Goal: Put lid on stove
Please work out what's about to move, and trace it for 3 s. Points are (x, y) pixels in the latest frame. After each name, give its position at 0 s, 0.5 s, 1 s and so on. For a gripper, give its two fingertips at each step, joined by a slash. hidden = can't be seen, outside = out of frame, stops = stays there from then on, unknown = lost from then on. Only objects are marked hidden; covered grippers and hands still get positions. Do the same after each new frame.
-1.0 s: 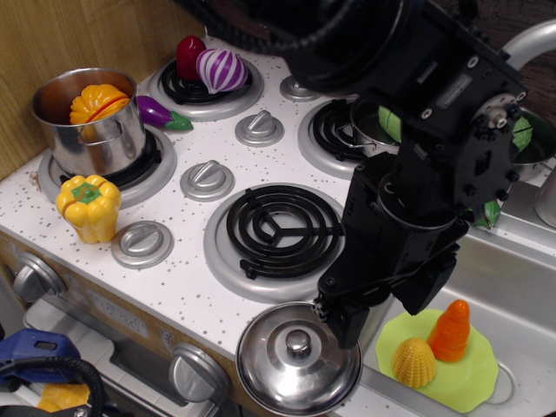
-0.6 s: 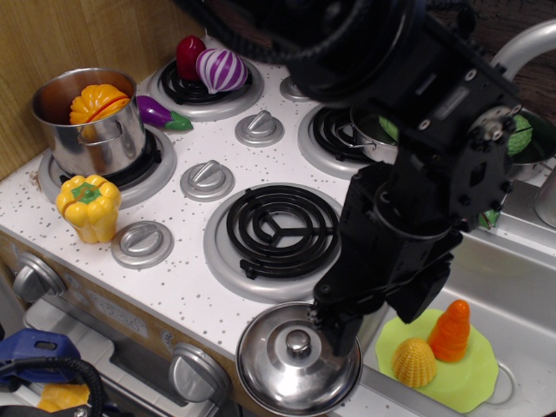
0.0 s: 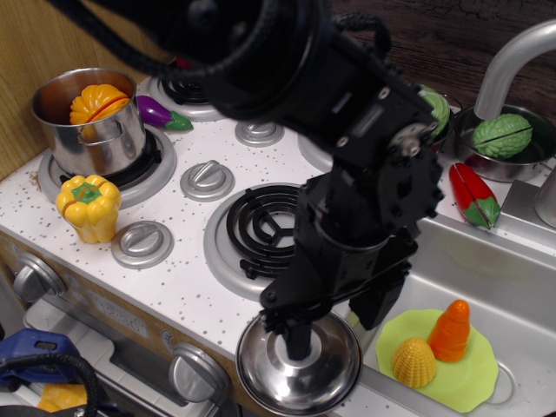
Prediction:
round steel lid: (299, 359) (301, 359) (304, 360) (311, 351) (301, 306) (292, 251) (266, 221)
black robot gripper: (298, 359)/(368, 328) (297, 361)/(344, 341) (296, 363)/(319, 353) (304, 352)/(323, 345) (298, 303)/(320, 295) (288, 247)/(311, 240) (258, 218)/(280, 214)

